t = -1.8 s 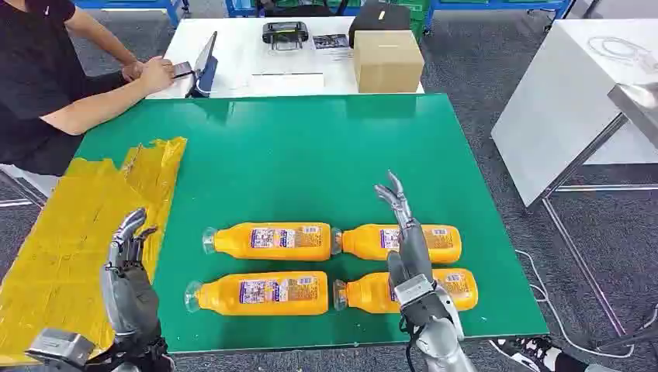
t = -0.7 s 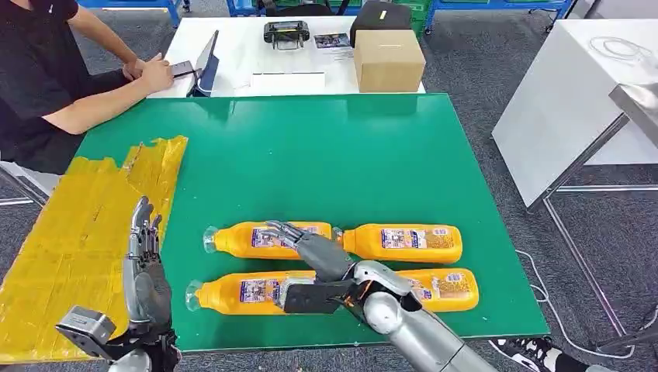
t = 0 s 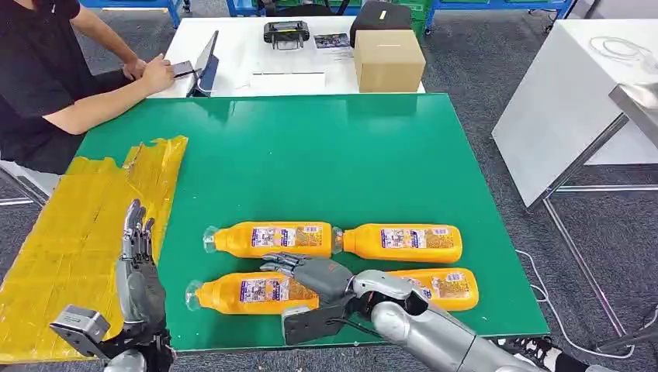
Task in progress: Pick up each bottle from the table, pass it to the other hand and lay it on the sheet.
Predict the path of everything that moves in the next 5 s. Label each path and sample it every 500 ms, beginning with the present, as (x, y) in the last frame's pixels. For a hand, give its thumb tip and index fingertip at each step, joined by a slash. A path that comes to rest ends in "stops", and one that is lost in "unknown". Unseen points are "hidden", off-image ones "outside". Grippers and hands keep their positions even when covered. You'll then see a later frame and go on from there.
orange detergent bottle: (259, 294) (259, 294) (255, 296) (244, 296) (227, 293) (222, 291) (223, 290) (225, 289) (228, 286) (227, 291) (227, 292)
left robot hand: (153, 219)/(137, 200) (151, 221)/(134, 201) (157, 217)/(140, 198) (161, 216)/(145, 198) (160, 219)/(143, 200) (158, 219)/(142, 201) (158, 220)/(141, 201) (157, 221)/(140, 201) (154, 222)/(137, 202) (142, 229)/(124, 210) (139, 229)/(120, 210)
right robot hand: (289, 312)/(260, 267) (302, 311)/(275, 265) (310, 326)/(270, 277) (298, 334)/(256, 285) (271, 326)/(239, 284) (265, 323)/(233, 282) (264, 320)/(233, 279) (263, 316)/(233, 276) (265, 314)/(236, 273) (264, 319)/(236, 280) (262, 320)/(234, 280)

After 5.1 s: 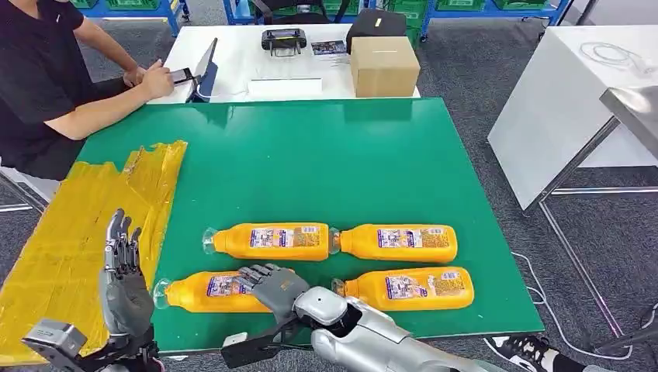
orange detergent bottle: (227, 292) (227, 291) (228, 290) (228, 290) (227, 291) (227, 291) (225, 304) (225, 313) (224, 311) (229, 292) (260, 258)
left robot hand: (139, 228)/(120, 210) (138, 228)/(120, 210) (137, 228)/(117, 210) (138, 226)/(118, 207) (140, 223)/(119, 205) (138, 225)/(117, 207) (142, 222)/(121, 203) (146, 218)/(126, 200) (144, 221)/(125, 202) (114, 234)/(94, 221) (33, 263)/(18, 269)
right robot hand: (262, 320)/(233, 280) (262, 319)/(233, 279) (262, 317)/(233, 277) (260, 316)/(234, 276) (259, 316)/(233, 275) (261, 316)/(235, 275) (266, 318)/(241, 281) (269, 319)/(247, 286) (268, 319)/(247, 284) (266, 313)/(255, 272) (278, 300)/(290, 257)

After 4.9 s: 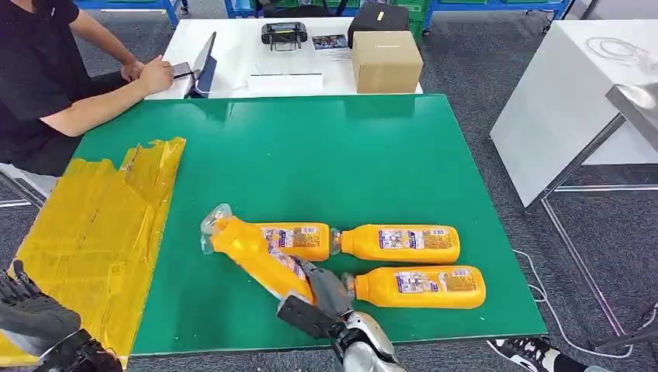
orange detergent bottle: (261, 260) (257, 251) (253, 243) (227, 260) (214, 272) (199, 289) (193, 293) (177, 282) (143, 251) (145, 253) (148, 256)
left robot hand: (18, 261)/(2, 271) (95, 273)/(83, 260) (172, 285)/(163, 249) (209, 291)/(191, 248) (212, 294)/(188, 252) (199, 290)/(183, 246) (194, 290)/(188, 258) (191, 274)/(172, 246) (168, 248)/(140, 213) (179, 257)/(173, 217) (191, 267)/(206, 222)
right robot hand: (280, 301)/(291, 259) (273, 298)/(285, 248) (266, 295)/(278, 237) (255, 306)/(256, 252) (245, 313)/(242, 262) (230, 326)/(229, 275) (225, 329)/(223, 278) (221, 321)/(217, 250) (261, 257)/(262, 198) (268, 260)/(265, 205) (276, 264)/(268, 212)

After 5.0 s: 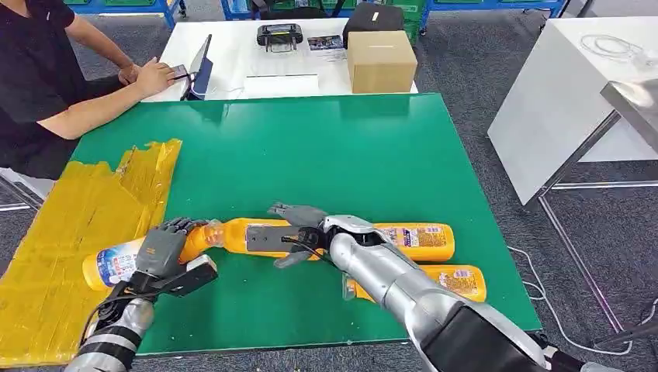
orange detergent bottle: (148, 256) (119, 270) (101, 274) (112, 274) stops
orange detergent bottle: (265, 238) (259, 236) (259, 236) (261, 237) (261, 244) (258, 248) (255, 247) (256, 246) (244, 231) (240, 202) (217, 208)
left robot hand: (191, 267)/(206, 222) (168, 280)/(180, 244) (162, 286)/(156, 230) (140, 305)/(160, 251) (142, 278)/(181, 214) (142, 267)/(187, 201) (139, 266)/(185, 200) (139, 266)/(183, 200) (125, 262)/(147, 203) (90, 265)/(114, 211) (116, 275)/(136, 230)
right robot hand: (276, 264)/(268, 212) (280, 277)/(259, 224) (284, 282)/(265, 227) (289, 265)/(280, 217) (297, 270)/(291, 227) (300, 274)/(296, 231) (299, 274)/(296, 231) (299, 273)/(296, 231) (288, 264)/(291, 221) (283, 240)/(289, 200) (268, 250)/(274, 204)
human hand on the left: (155, 59)/(174, 71) (147, 63)/(161, 76) (152, 64)/(164, 77) (154, 60)/(168, 73) (153, 59)/(165, 72) (146, 57)/(160, 74) (141, 56)/(159, 74) (143, 56)/(160, 74) (146, 54)/(160, 72) stops

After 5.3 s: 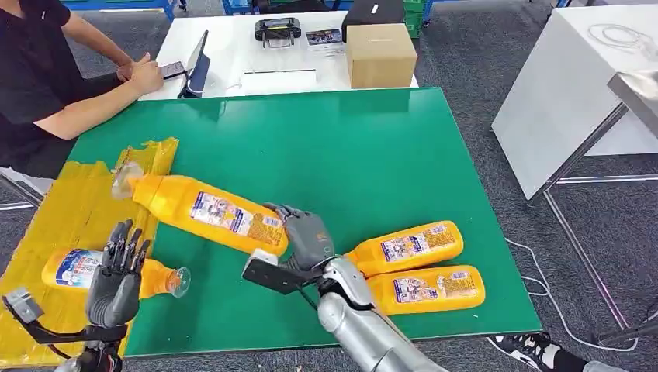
orange detergent bottle: (113, 274) (113, 274) (113, 274) (113, 274) (67, 266) (21, 258) (3, 197) (89, 100) (154, 74) (167, 74) (174, 74)
orange detergent bottle: (204, 212) (185, 229) (167, 242) (128, 278) (128, 278) (128, 278) (132, 272) (101, 272) (74, 275) (70, 277) (76, 277)
left robot hand: (132, 282)/(149, 242) (161, 288)/(160, 245) (167, 293)/(164, 255) (164, 298)/(173, 246) (167, 299)/(174, 249) (170, 300)/(174, 253) (171, 294)/(164, 256) (111, 295)/(102, 252) (78, 298)/(72, 249) (87, 295)/(80, 250) (103, 292)/(96, 244)
right robot hand: (259, 256)/(264, 206) (244, 270)/(246, 216) (228, 283)/(231, 226) (200, 319)/(200, 257) (199, 322)/(199, 259) (198, 325)/(198, 262) (215, 300)/(212, 231) (287, 239)/(280, 170) (327, 223)/(319, 155) (332, 235)/(325, 161) (331, 241)/(324, 166)
human hand on the left: (147, 53)/(160, 69) (150, 56)/(162, 71) (150, 56)/(161, 70) (147, 53)/(160, 68) outside outside (18, 121)/(29, 159) (96, 107)/(109, 132) (151, 94)/(164, 108) (157, 87)/(166, 98) (158, 76)/(168, 87)
human hand on the right: (137, 67)/(129, 81) (137, 67)/(129, 81) (137, 67)/(129, 81) (139, 67)/(131, 81) (142, 68)/(134, 85) (146, 69)/(138, 88) (148, 69)/(141, 89) (146, 68)/(140, 87) (147, 68)/(142, 86) (153, 69)/(147, 86) (156, 69)/(150, 86)

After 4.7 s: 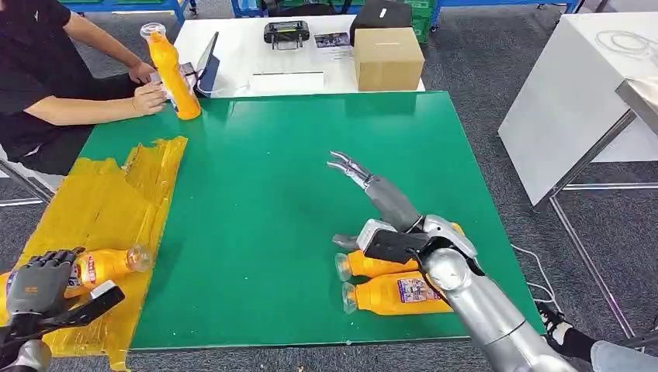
orange detergent bottle: (68, 277) (82, 277) (88, 284) (90, 282) hidden hidden hidden hidden (132, 77) stops
left robot hand: (90, 294)/(83, 250) (111, 291)/(104, 239) (128, 286)/(110, 238) (69, 268)/(51, 222) (40, 266)/(26, 225) (23, 267)/(13, 233) (6, 269)/(0, 242) (5, 266)/(0, 240) (4, 263)/(0, 238) (2, 259)/(0, 236) (6, 254)/(0, 230)
right robot hand: (334, 239)/(327, 163) (329, 242)/(322, 168) (331, 255)/(322, 182) (349, 296)/(338, 224) (377, 303)/(365, 236) (407, 301)/(395, 239) (438, 299)/(425, 242) (459, 310)/(435, 255) (479, 322)/(446, 268) (481, 322)/(460, 266) (458, 320)/(439, 268)
human hand on the left: (159, 84)/(167, 95) (157, 70)/(168, 82) (151, 64)/(164, 73) (88, 132)/(98, 144) outside outside outside outside (139, 105)/(151, 119) (125, 62)/(140, 69) (142, 60)/(155, 71)

